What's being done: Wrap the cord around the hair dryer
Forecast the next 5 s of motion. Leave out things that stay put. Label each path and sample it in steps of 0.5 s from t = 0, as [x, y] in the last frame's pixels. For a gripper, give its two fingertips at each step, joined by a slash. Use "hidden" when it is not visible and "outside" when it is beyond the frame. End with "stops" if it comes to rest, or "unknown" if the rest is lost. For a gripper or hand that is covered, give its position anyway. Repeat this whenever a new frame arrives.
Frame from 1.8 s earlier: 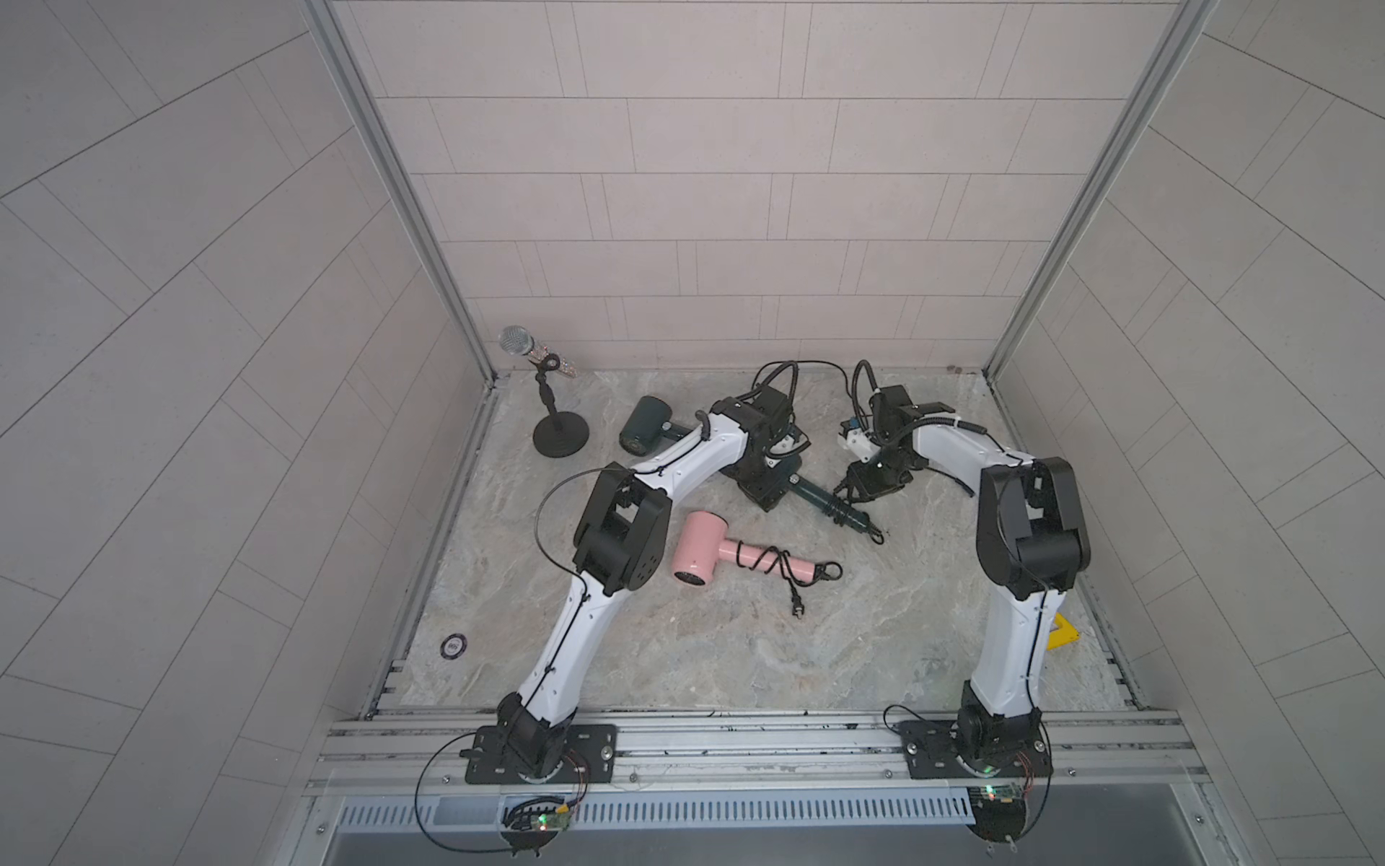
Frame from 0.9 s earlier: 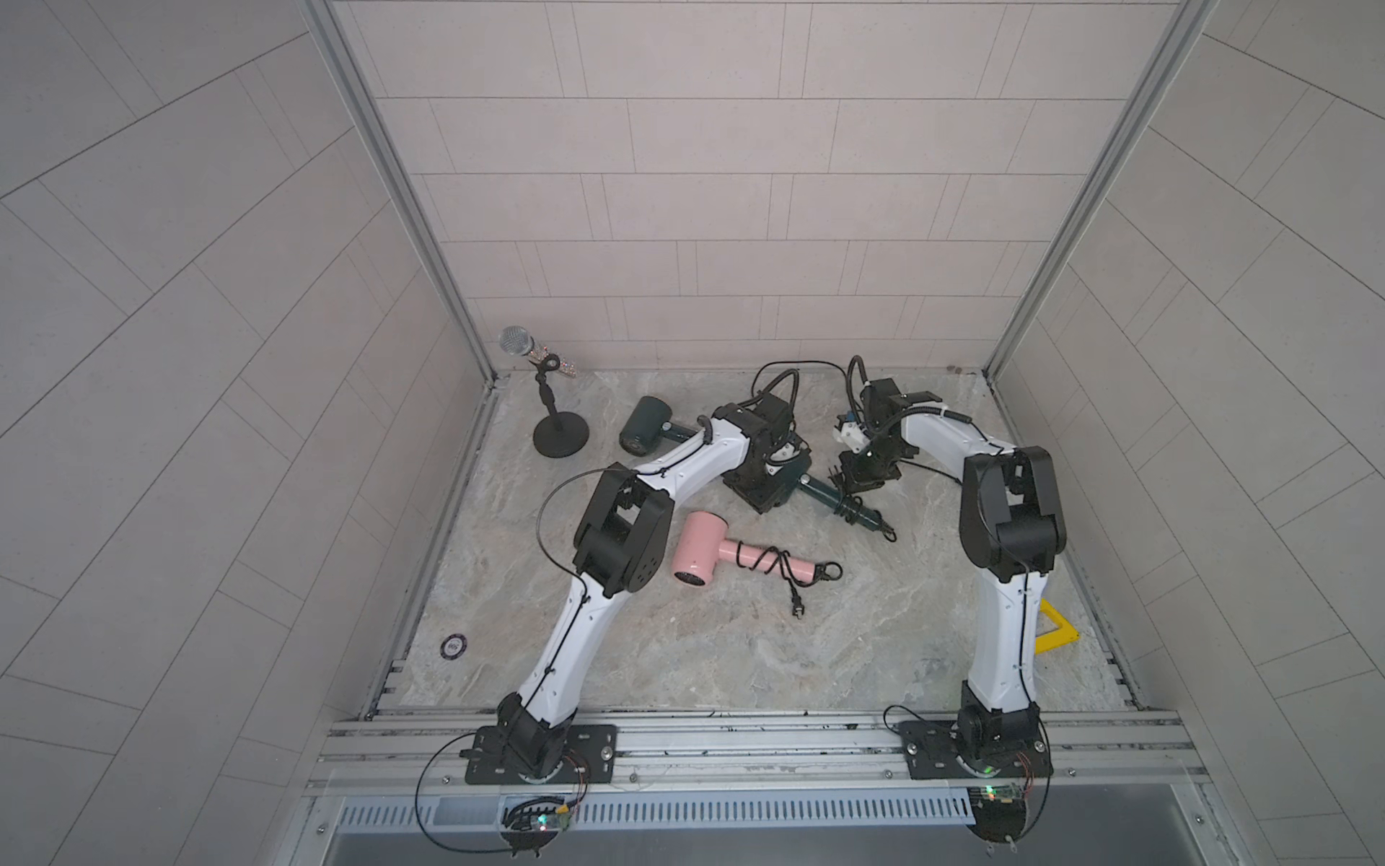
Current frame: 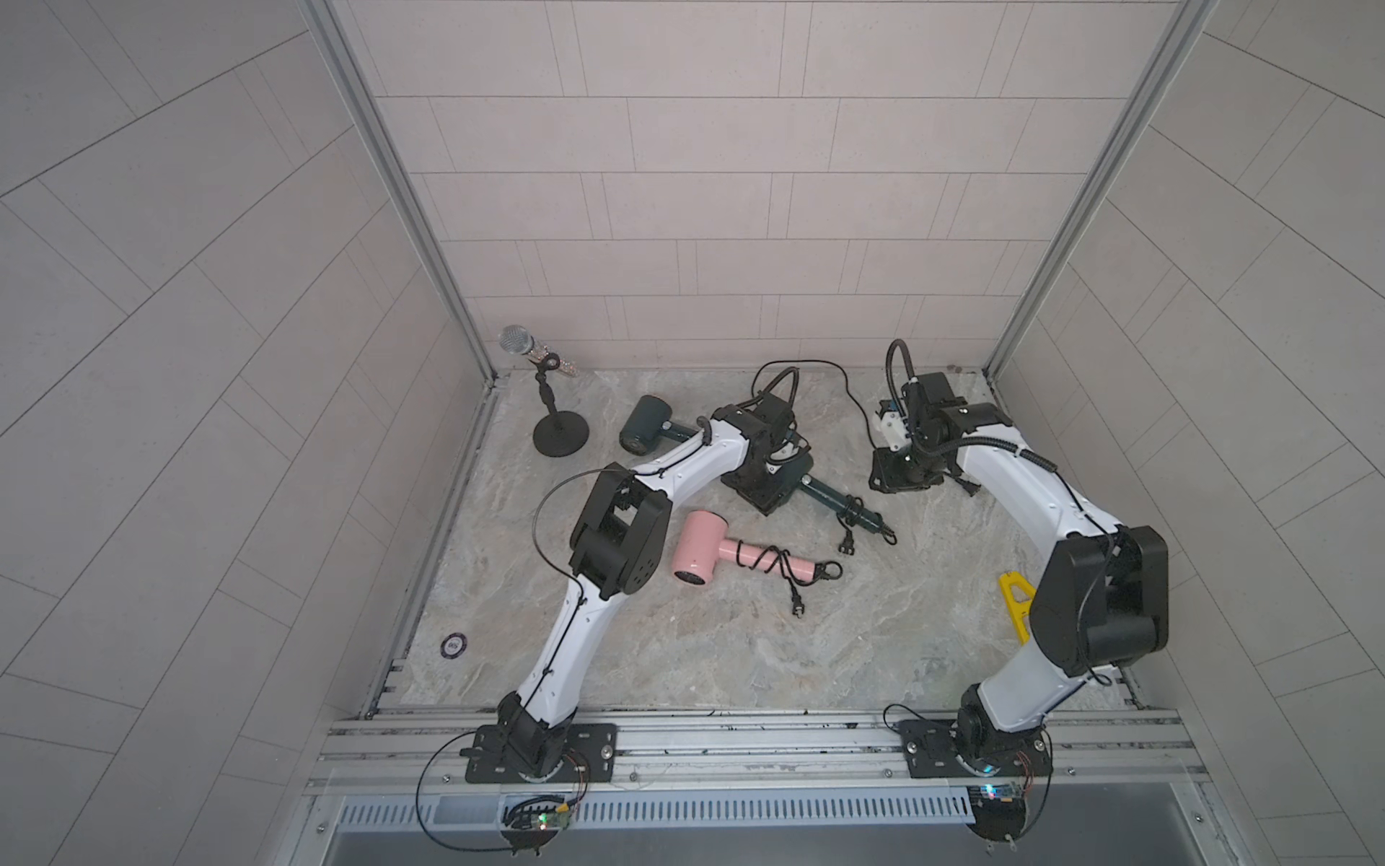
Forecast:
dark green hair dryer: [673, 433] [673, 433] [673, 433] [673, 433] [673, 434] [672, 435] [671, 417] [671, 364] [677, 353] stops
left gripper: [770, 507]/[799, 474] [755, 470]/[777, 448] [647, 444]/[669, 420] [643, 449]/[665, 423] [639, 450]/[660, 424] [635, 451]/[656, 425] [629, 437]/[649, 410] [619, 392]/[635, 359] [623, 386]/[638, 352] stops
right gripper: [870, 483]/[883, 491] [866, 502]/[879, 513] [846, 515]/[859, 528] [843, 516]/[856, 529] [841, 520]/[854, 533] [840, 521]/[853, 534] [849, 499]/[862, 512] [877, 449]/[888, 464] [866, 447]/[877, 461] stops

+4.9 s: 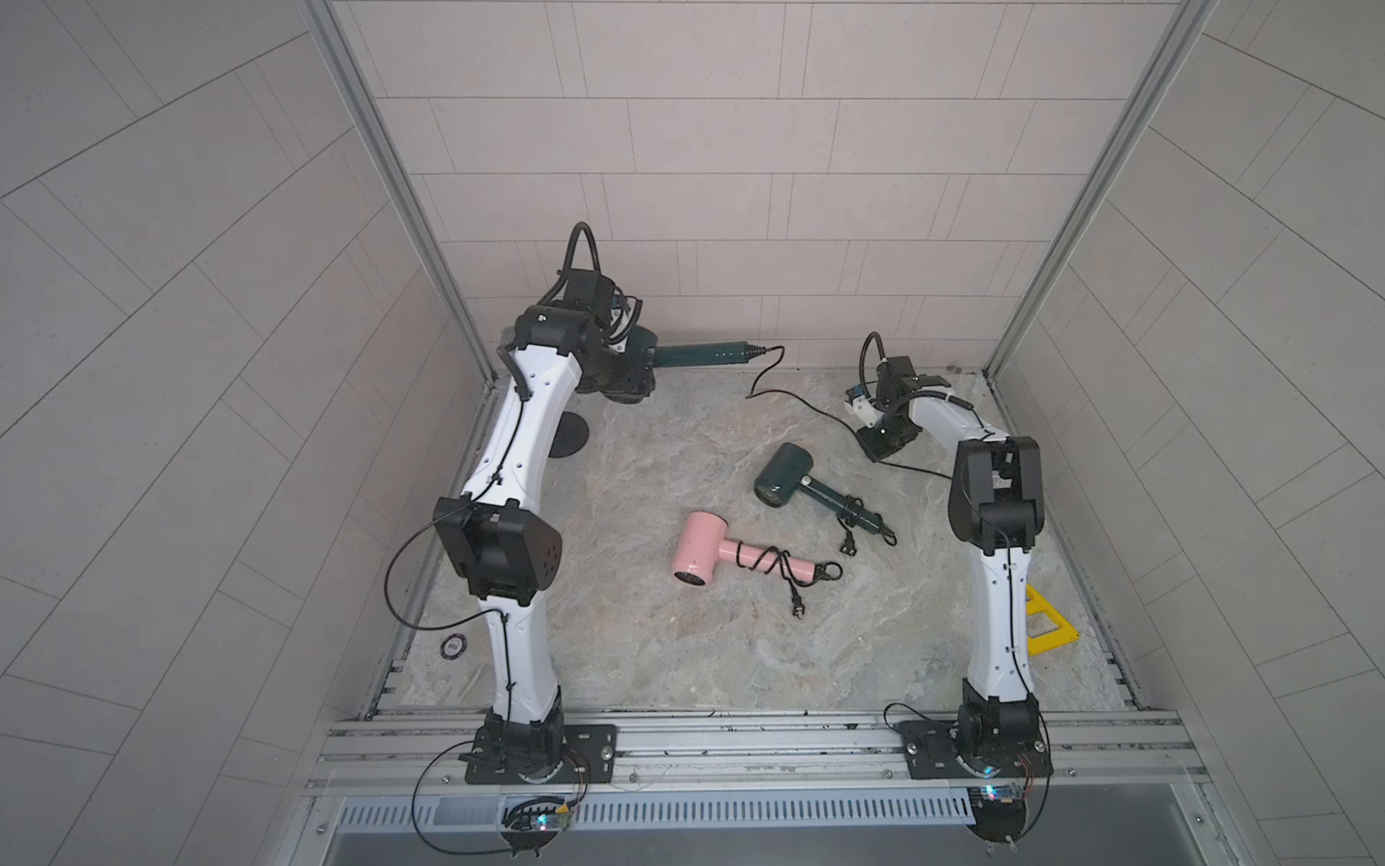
dark green hair dryer: [682, 355] [688, 347] [694, 339] [723, 369] [757, 426] [753, 440] [724, 416] [712, 404] [712, 407] [712, 410] [723, 425]
left gripper: [630, 392]/[645, 355] [642, 386]/[648, 349] [655, 379]/[650, 342] [685, 403]/[684, 367] [717, 445]/[729, 411] [712, 457]/[728, 423] [686, 440]/[696, 404] [675, 432]/[682, 396] [675, 436]/[682, 400] [675, 439]/[682, 402] [691, 451]/[698, 415]
right gripper: [861, 450]/[870, 459] [858, 457]/[866, 465] [854, 463]/[863, 472] [838, 451]/[847, 460] [841, 433]/[850, 441] [868, 429]/[881, 444] [869, 500]/[886, 519] [847, 602]/[864, 620] [819, 635]/[837, 651] [814, 642]/[826, 652] [817, 591]/[827, 600]

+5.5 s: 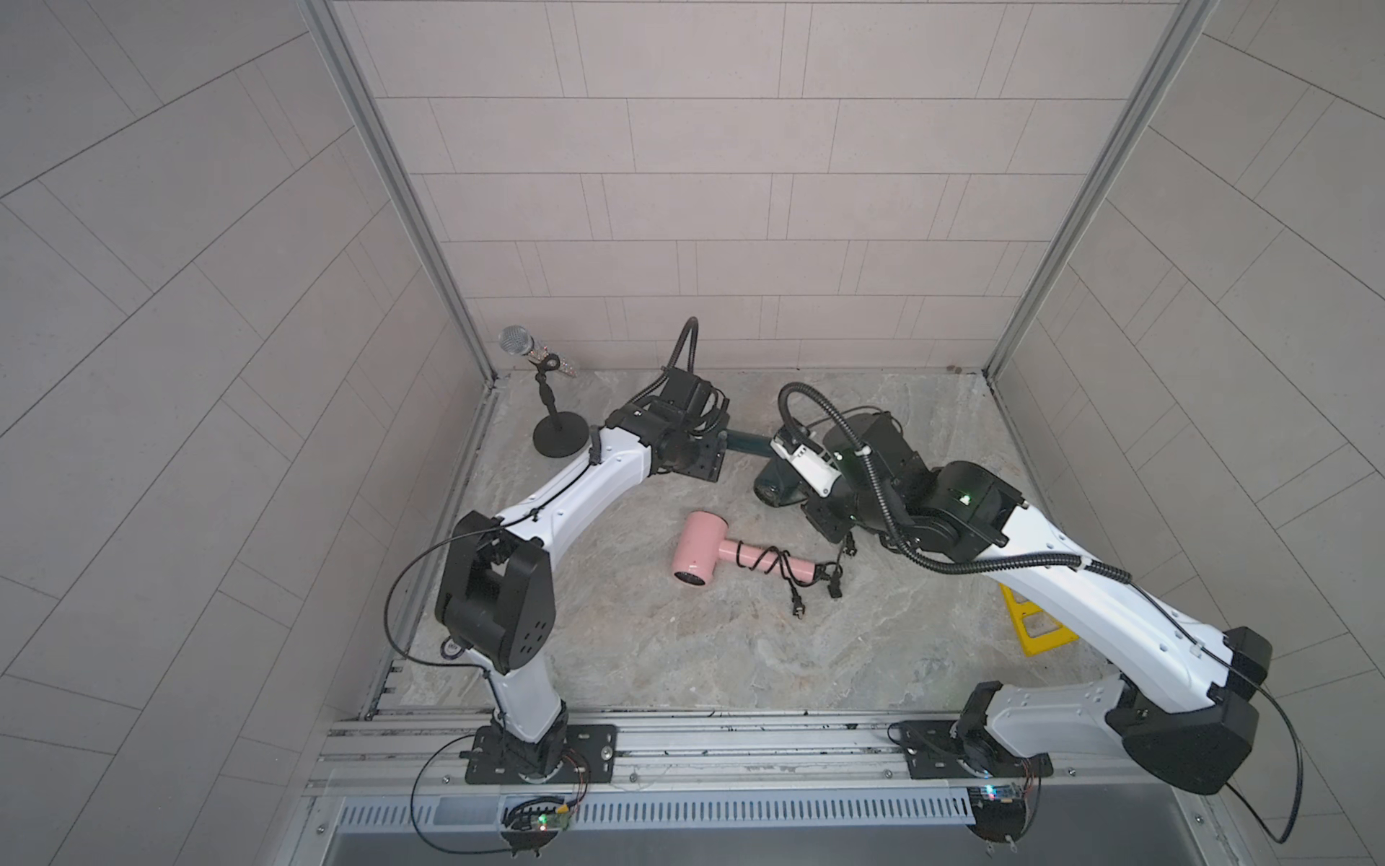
dark green hair dryer: [736, 442] [712, 428] [682, 413] [632, 388] [624, 391] [617, 394] [632, 403] [677, 433] [733, 471] [760, 499] [737, 477]
left gripper: [710, 465]/[719, 431] [689, 457]/[685, 425] [663, 447]/[647, 417] [615, 431]/[593, 403] [607, 429]/[588, 399] [599, 427]/[582, 396] [606, 431]/[599, 398] [638, 445]/[648, 415] [690, 481]/[708, 447] [715, 514]/[733, 477] [699, 498]/[707, 462]
right gripper: [820, 526]/[831, 535] [837, 494]/[847, 502] [849, 477]/[857, 486] [840, 526]/[848, 535] [829, 549]/[839, 557] [818, 572]/[829, 580] [811, 502]/[822, 511] [793, 394]/[804, 403] [797, 338]/[808, 348] [835, 352]/[844, 361] [843, 387]/[852, 396]

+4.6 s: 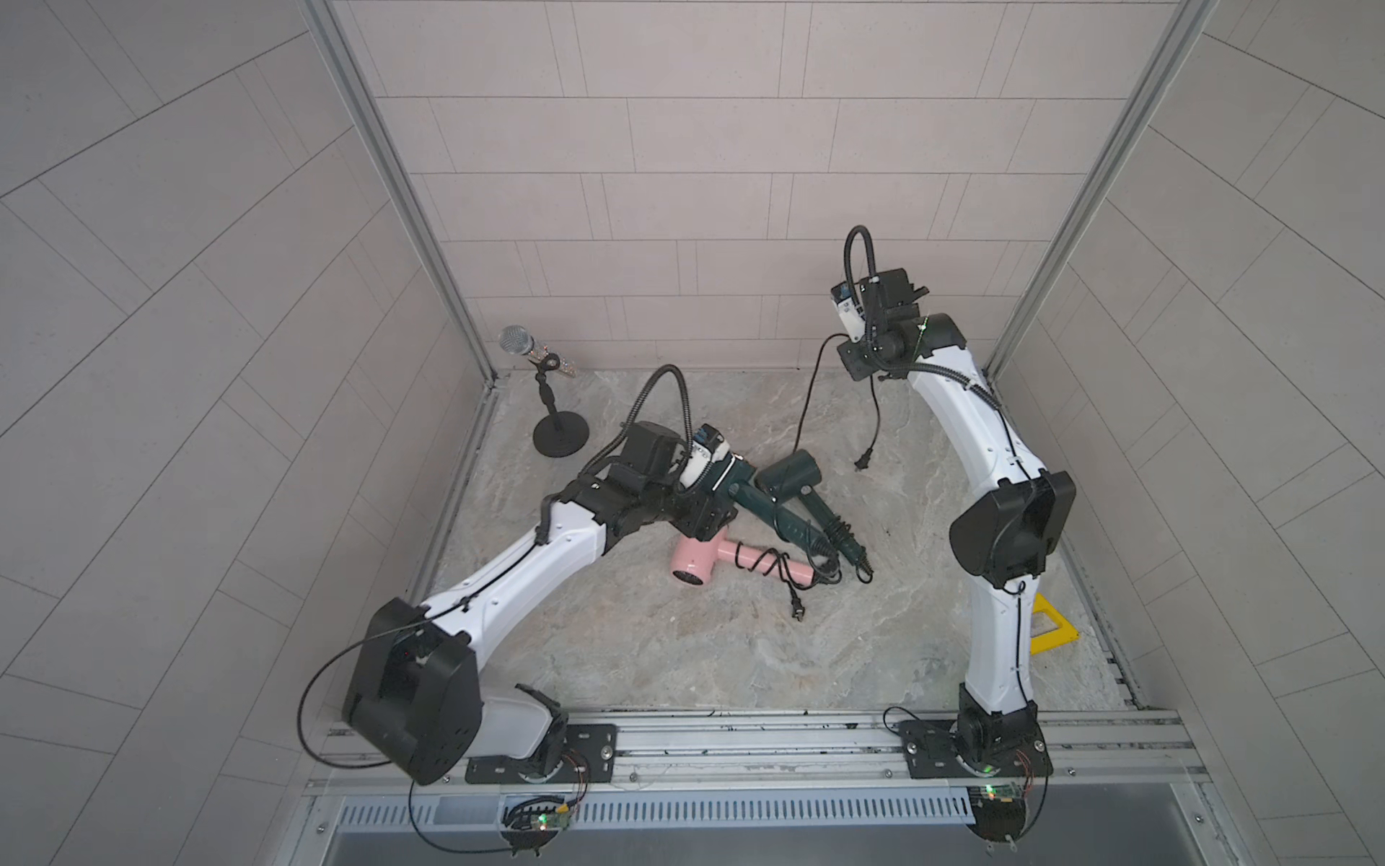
dark green hair dryer: [764, 504] [731, 471] [698, 437] [664, 403] [704, 430] [725, 449] [757, 490] [731, 473] [689, 441] [647, 409] [673, 438]
left gripper: [719, 520]/[736, 483] [694, 492]/[700, 457] [669, 465]/[665, 431] [645, 437]/[630, 405] [676, 455]/[669, 421] [691, 470]/[693, 435] [714, 504]/[729, 469] [692, 492]/[701, 458] [659, 468]/[658, 435] [625, 444]/[615, 411] [643, 462]/[642, 430]
right gripper: [844, 357]/[853, 366] [843, 395]/[852, 403] [843, 432]/[851, 441] [842, 470]/[851, 478] [809, 439]/[820, 448] [788, 413]/[799, 421] [822, 357]/[833, 366] [816, 399]/[827, 408] [800, 465]/[810, 473] [783, 530]/[794, 539] [787, 476]/[798, 485]

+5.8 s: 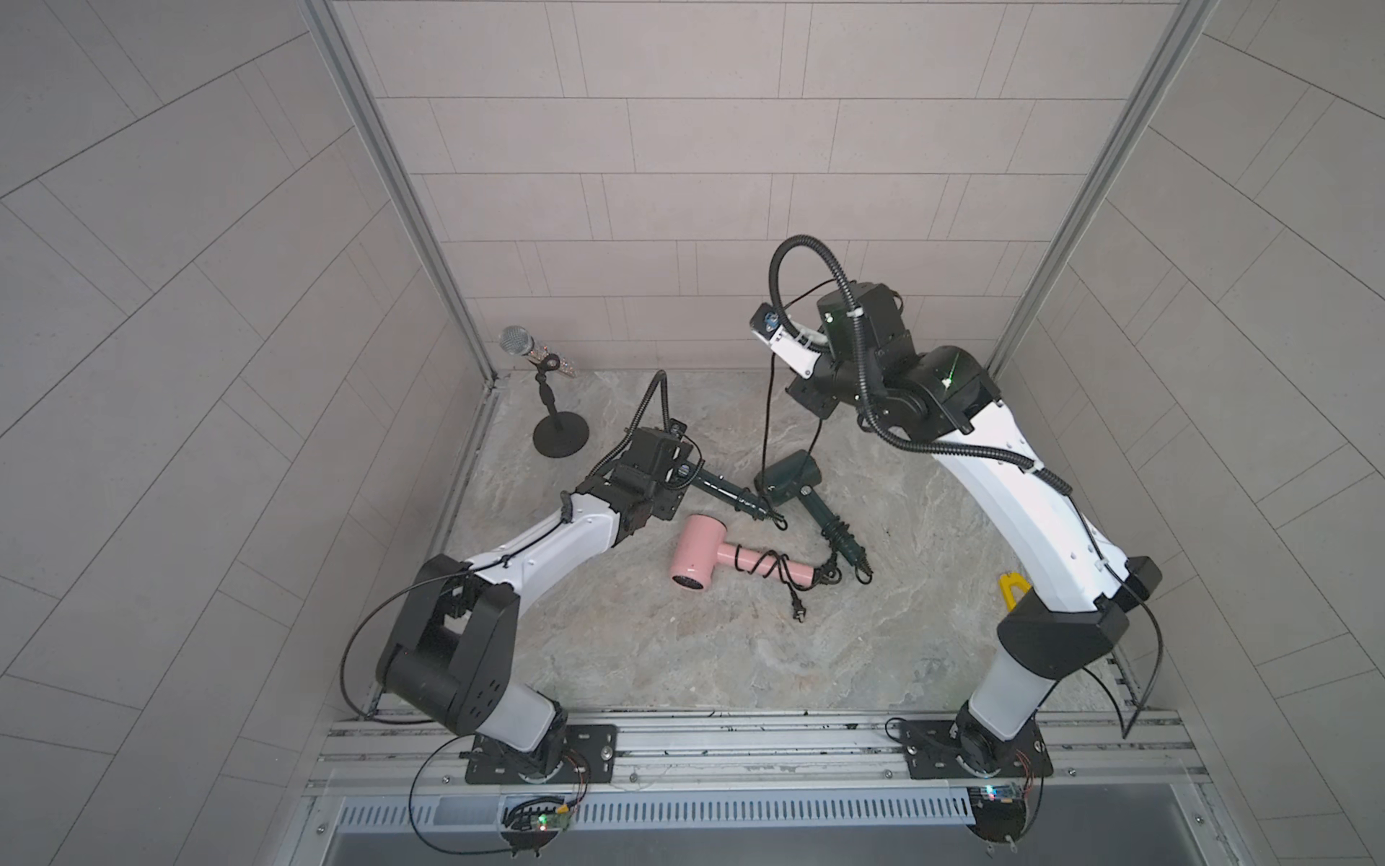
dark green hair dryer: [714, 485] [703, 440] [688, 396] [661, 392] [656, 396] [652, 403] [654, 413] [679, 427] [695, 429] [712, 430] [711, 418]
left gripper: [671, 491]/[686, 459] [679, 466]/[676, 433] [678, 439]/[660, 406] [649, 438]/[626, 409] [647, 443]/[623, 414] [641, 446]/[621, 416] [636, 448]/[624, 417] [647, 449]/[645, 417] [669, 456]/[659, 425] [690, 463]/[672, 432] [696, 457]/[673, 429]
right gripper: [792, 390]/[803, 398] [809, 414]/[819, 422] [822, 442]/[831, 451] [805, 500]/[815, 509] [788, 522]/[799, 530] [777, 535]/[788, 543] [770, 533]/[781, 542] [782, 482]/[793, 490] [796, 465]/[806, 474] [810, 448]/[819, 457] [805, 455]/[813, 463]

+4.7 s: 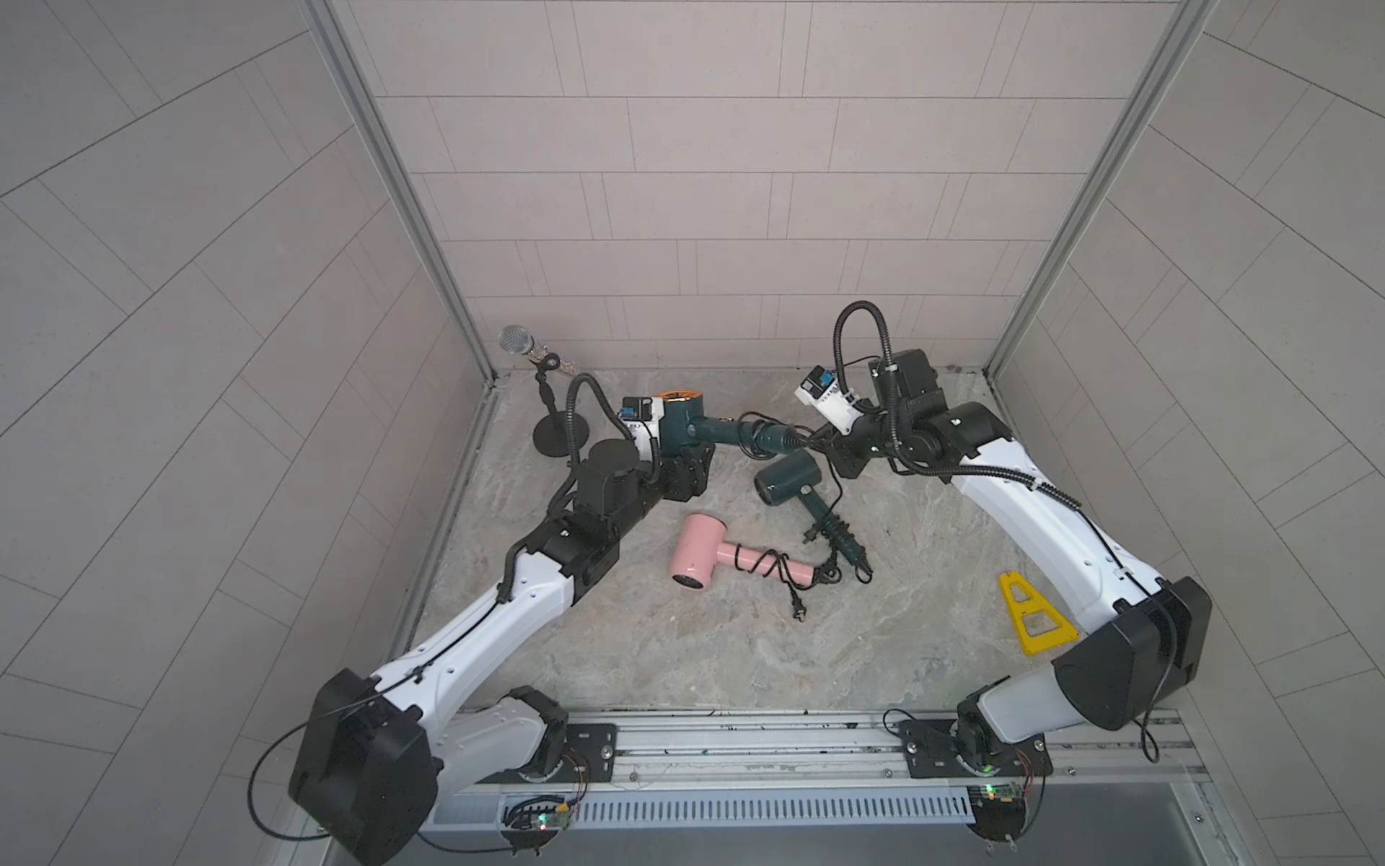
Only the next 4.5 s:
dark green hair dryer: [719, 431] [706, 409] [697, 403] [693, 410] [698, 424] [747, 482] [751, 472] [740, 439] [729, 392] [734, 377]
left gripper: [699, 465]/[677, 435] [694, 452]/[670, 424] [690, 448]/[663, 423] [686, 450]/[659, 426] [684, 448]/[663, 423] [701, 497]/[711, 462] [713, 497]/[711, 465] [720, 477]/[697, 452] [714, 439]/[688, 416] [712, 424]/[688, 398]
right gripper: [816, 442]/[824, 450] [797, 463]/[806, 472] [780, 477]/[788, 485] [767, 481]/[776, 490] [774, 474]/[784, 482] [790, 463]/[801, 472] [799, 451]/[809, 462] [803, 443]/[814, 458] [801, 448]/[818, 472] [777, 478]/[794, 504]

